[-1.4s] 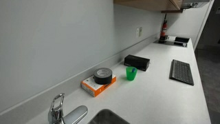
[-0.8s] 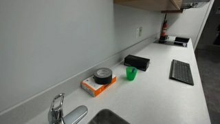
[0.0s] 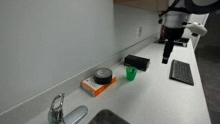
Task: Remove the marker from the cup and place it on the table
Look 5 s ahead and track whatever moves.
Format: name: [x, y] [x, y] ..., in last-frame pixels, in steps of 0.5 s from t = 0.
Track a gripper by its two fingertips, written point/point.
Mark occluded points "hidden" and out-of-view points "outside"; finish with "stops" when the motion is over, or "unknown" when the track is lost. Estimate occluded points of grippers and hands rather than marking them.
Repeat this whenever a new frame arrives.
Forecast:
gray marker with blue cap: [131, 73] [131, 73] [131, 73] [131, 73] [131, 73] [132, 70] [132, 64] [131, 67] [132, 83] [135, 92] [134, 96]
gripper: [167, 56]/[165, 63] [162, 55]/[159, 61] [153, 60]/[146, 65] [142, 67]/[134, 73] [138, 68]/[131, 72] [134, 69]/[132, 70] [134, 60]/[132, 61] [135, 61]/[134, 61] [135, 81]/[134, 82] [141, 93]/[140, 94] [140, 89]/[136, 95]

